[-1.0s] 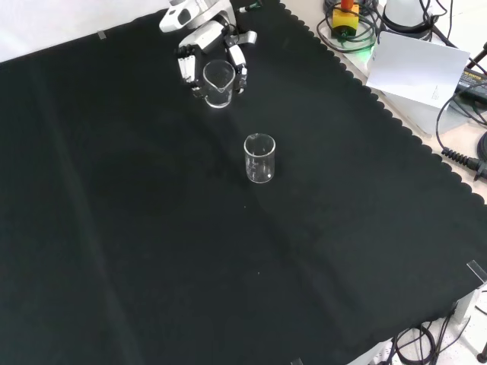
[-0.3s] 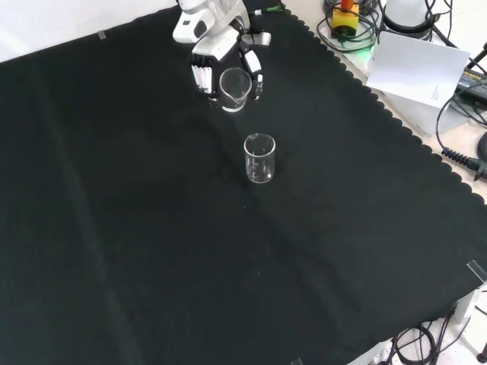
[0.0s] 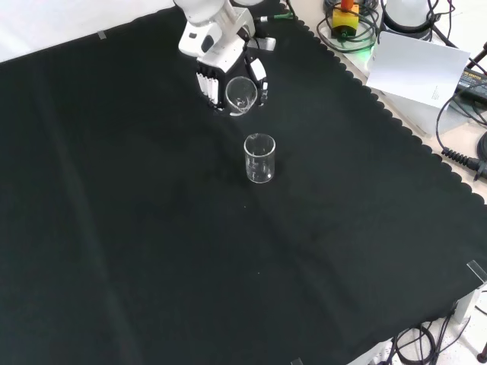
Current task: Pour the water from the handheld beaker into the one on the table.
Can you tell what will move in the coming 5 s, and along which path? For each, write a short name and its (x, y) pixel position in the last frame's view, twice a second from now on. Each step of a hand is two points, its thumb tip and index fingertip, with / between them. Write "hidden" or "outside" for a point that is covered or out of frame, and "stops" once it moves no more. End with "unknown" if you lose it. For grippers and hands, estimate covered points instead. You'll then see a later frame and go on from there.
clear glass beaker with spout: (240, 96) (249, 107) (250, 109) (251, 111) (251, 112) (251, 112) (254, 113) (256, 114) (259, 113) stops
white five-fingered robot hand: (262, 103)/(221, 109) (268, 113)/(229, 122) (270, 114)/(231, 125) (271, 113)/(232, 127) (272, 112)/(233, 129) (272, 112)/(233, 130) (274, 113)/(236, 132) (277, 113)/(238, 133) (279, 112)/(240, 134) stops

